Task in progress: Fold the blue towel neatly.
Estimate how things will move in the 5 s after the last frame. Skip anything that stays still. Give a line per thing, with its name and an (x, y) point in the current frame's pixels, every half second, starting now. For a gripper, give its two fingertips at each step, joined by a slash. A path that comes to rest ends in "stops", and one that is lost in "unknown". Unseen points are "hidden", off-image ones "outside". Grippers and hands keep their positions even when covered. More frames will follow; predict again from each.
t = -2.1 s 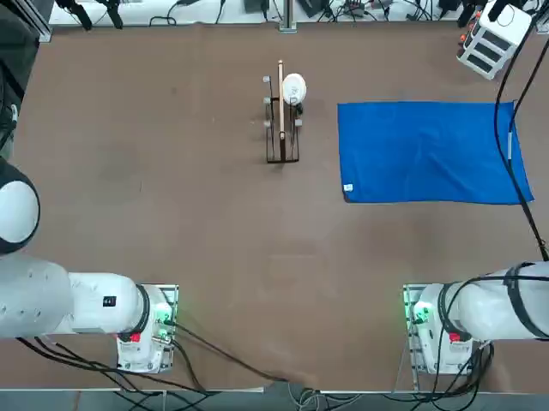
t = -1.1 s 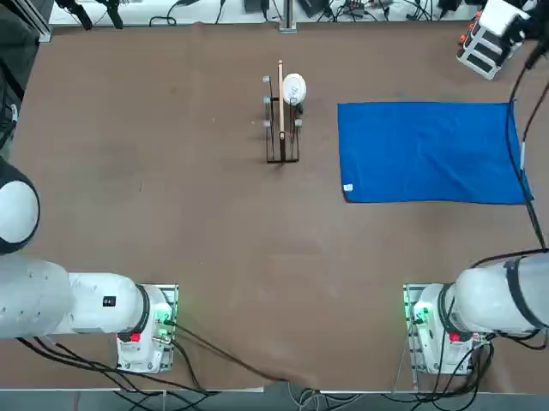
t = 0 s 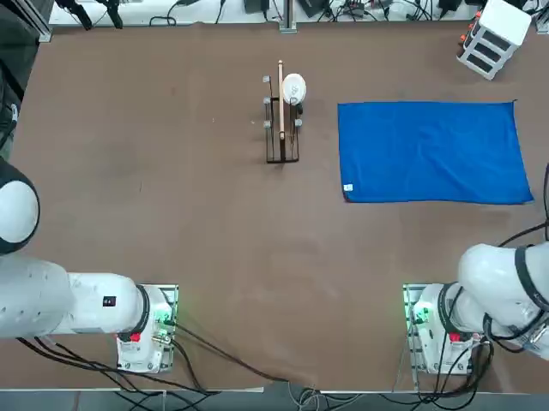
blue towel: (432, 152) (432, 152) (432, 152) (432, 152) (432, 152) (432, 152) (432, 152) (432, 152) (431, 152) (429, 152) (421, 151)
right gripper: outside (537, 189)/(547, 204) (534, 188)/(546, 204) (529, 187)/(543, 205) (528, 190)/(541, 208) (526, 191)/(540, 209) (525, 194)/(536, 208) (524, 198)/(530, 205) (525, 195)/(528, 199) (521, 172)/(524, 176) (501, 145)/(504, 148)

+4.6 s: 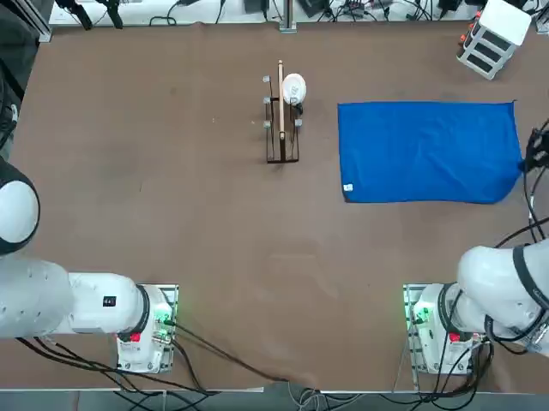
blue towel: (429, 152) (418, 151) (405, 151) (395, 152) (389, 152) (386, 152) stops
right gripper: (520, 166)/(523, 170) (492, 143)/(496, 146) (456, 134)/(461, 137) (415, 140)/(419, 141) (387, 145)/(391, 146) (364, 146)/(368, 147) (351, 162)/(355, 163) (340, 178)/(344, 179) (336, 181)/(345, 181) (329, 177)/(348, 175) (328, 142)/(350, 143)

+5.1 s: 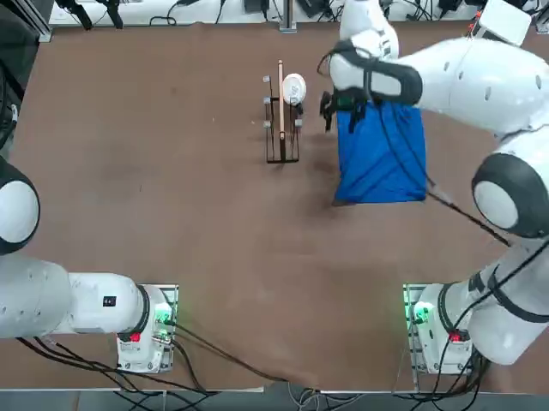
right gripper: (328, 131)/(351, 133) (349, 108)/(371, 110) (364, 100)/(379, 110) (365, 105)/(375, 116) (368, 108)/(376, 122) (366, 112)/(373, 125) (365, 113)/(372, 126) (365, 111)/(372, 124) stops

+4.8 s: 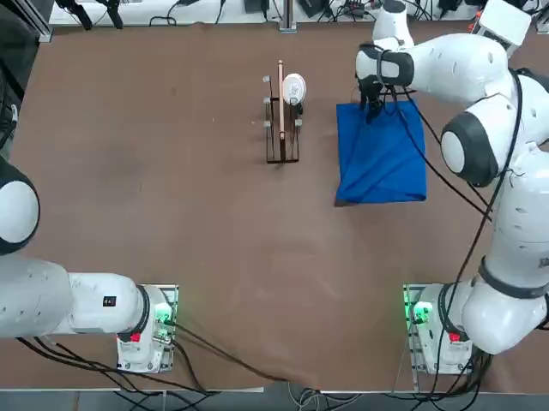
right gripper: (362, 110)/(369, 123) (363, 113)/(368, 123) (363, 116)/(367, 122) (364, 119)/(365, 122) (363, 117)/(364, 119) (362, 114)/(363, 117) (359, 107)/(361, 110) (353, 98)/(356, 100) (342, 101)/(344, 103) (335, 98)/(338, 99) (332, 94)/(335, 96)

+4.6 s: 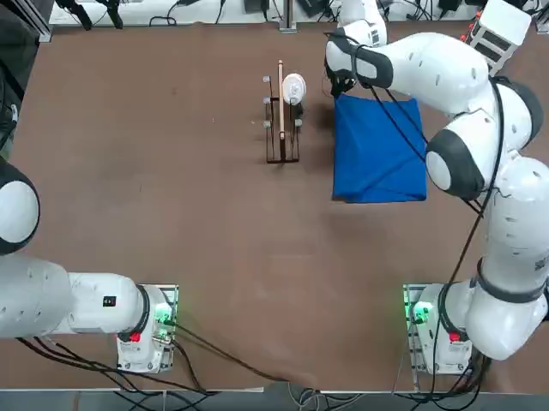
right gripper: (334, 96)/(336, 98) (332, 94)/(334, 96) (329, 92)/(332, 94) (327, 89)/(331, 92) (323, 83)/(332, 90) (320, 77)/(333, 89) (321, 67)/(340, 80) (345, 43)/(369, 51) (395, 18)/(422, 22) (432, 13)/(463, 14) (450, 19)/(482, 20)

